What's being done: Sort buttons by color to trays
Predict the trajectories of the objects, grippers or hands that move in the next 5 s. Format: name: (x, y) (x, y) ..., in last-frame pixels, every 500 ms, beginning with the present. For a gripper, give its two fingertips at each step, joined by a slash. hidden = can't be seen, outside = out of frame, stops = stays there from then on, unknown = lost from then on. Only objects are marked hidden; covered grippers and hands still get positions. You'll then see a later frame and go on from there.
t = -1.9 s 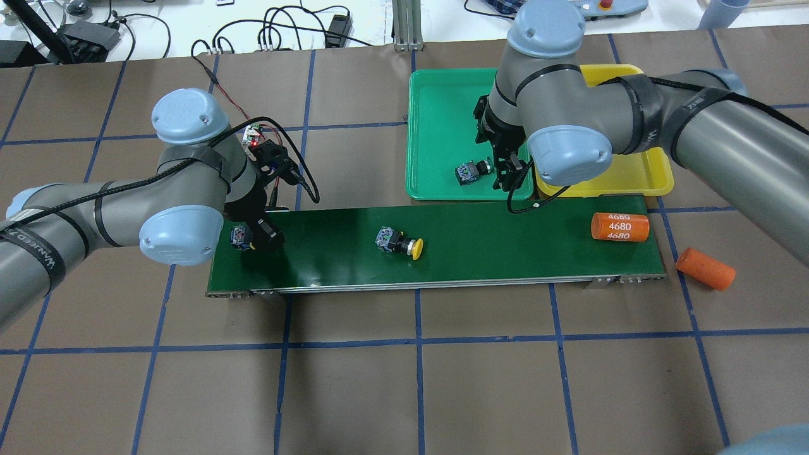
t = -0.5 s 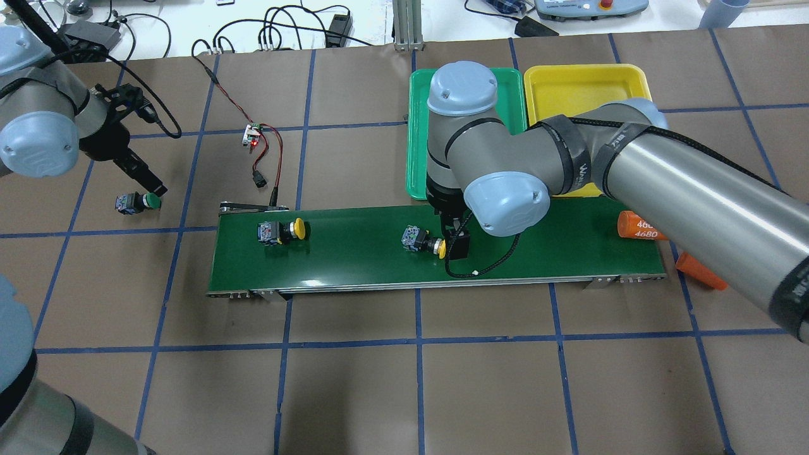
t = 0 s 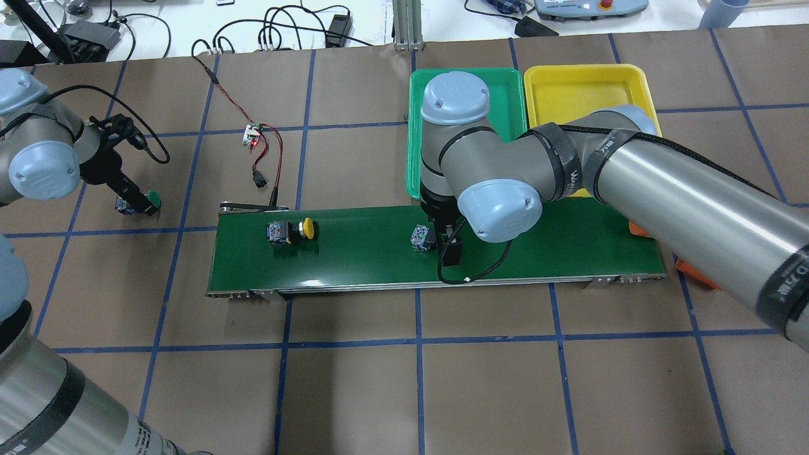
yellow push button: (434, 243) (443, 244) (451, 231) (477, 203) (523, 179) (566, 163) (574, 161) (564, 153) (564, 153) hidden hidden
yellow push button: (291, 231) (299, 231) (306, 231) (315, 230) (323, 230) (330, 230) (343, 230) (352, 229) (361, 229) (371, 228) (379, 227)
green push button: (138, 202) (138, 202) (136, 199) (159, 206) (193, 217) (227, 228) (260, 245) (270, 244) (279, 244) (288, 244) (296, 243)
orange cylinder marked 4680: (656, 226) (672, 259) (659, 268) (652, 270) stops
robot's left gripper: (131, 190)/(153, 212) (135, 195)/(156, 215) (140, 194)/(153, 208) (166, 200)/(179, 216) (208, 213)/(222, 231) (249, 229)/(263, 247) (255, 227)/(277, 257) (225, 200)/(257, 229) (164, 172)/(216, 175) (188, 155)/(253, 157) (171, 153)/(237, 146)
robot's right gripper: (437, 221)/(447, 262) (436, 227)/(445, 266) (440, 230)/(445, 249) (464, 195)/(468, 214) (535, 163)/(539, 182) (563, 156)/(568, 174) (567, 159)/(574, 183) (568, 149)/(580, 187) (559, 155)/(575, 196) (516, 172)/(533, 217) (511, 179)/(531, 225)

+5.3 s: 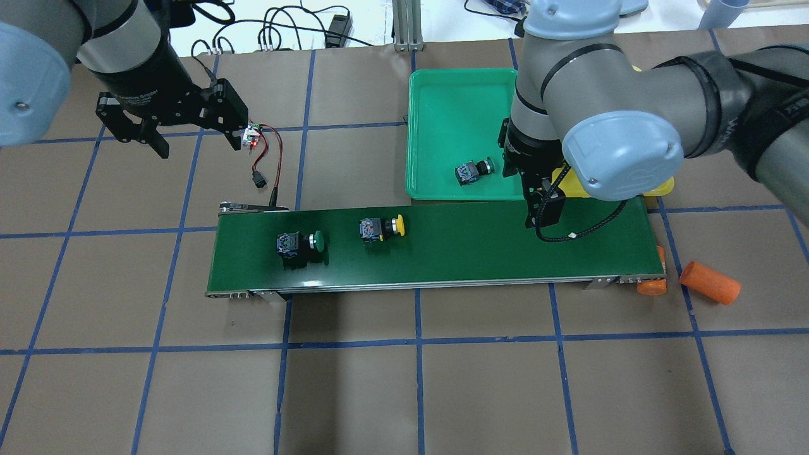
yellow push button: (382, 227) (391, 227) (401, 227) (413, 226) (423, 226) (431, 226) (440, 225) (450, 224) (458, 215) (473, 184) (519, 177)
green push button: (300, 243) (309, 243) (319, 242) (330, 241) (341, 241) (348, 240) (358, 240) (369, 240) (377, 239) (384, 239) (393, 238)
robot's right gripper: (514, 173)/(535, 221) (518, 169)/(538, 218) (515, 169)/(535, 218) (497, 189)/(513, 238) (477, 195)/(487, 242) (466, 184)/(473, 229) (460, 184)/(466, 228) (454, 199)/(460, 242) (454, 206)/(458, 232) (468, 177)/(471, 197) (545, 140)/(550, 159)

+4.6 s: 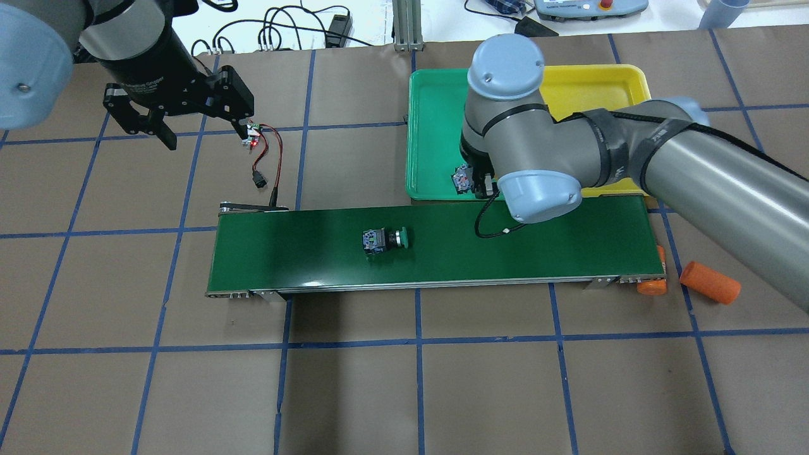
yellow push button: (477, 178) (530, 176) (582, 174) (606, 173) (607, 173) hidden hidden hidden hidden (607, 173) (607, 173)
green push button: (386, 239) (394, 238) (403, 238) (412, 238) (422, 237) (430, 236) (439, 236) (446, 236) (452, 225) (457, 210) (471, 171)
robot's right gripper: (478, 168)/(481, 188) (559, 137)/(564, 156) (600, 133)/(607, 150) (602, 123)/(618, 157) (557, 123)/(574, 166) (480, 160)/(491, 207) (464, 190)/(470, 235) (457, 205)/(463, 248) (456, 217)/(462, 252) (459, 219)/(462, 238) (469, 164)/(472, 182)

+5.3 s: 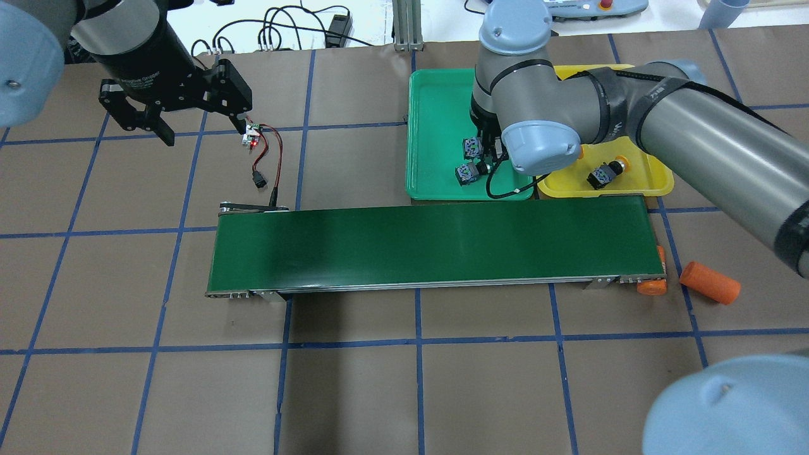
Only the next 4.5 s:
robot's right gripper: (483, 140)/(488, 159) (476, 125)/(480, 143) (471, 114)/(478, 145) (471, 90)/(486, 132) (479, 93)/(514, 131) (512, 141)/(568, 166) (547, 182)/(620, 184) (580, 191)/(652, 193) (609, 181)/(684, 183) (582, 182)/(656, 184)

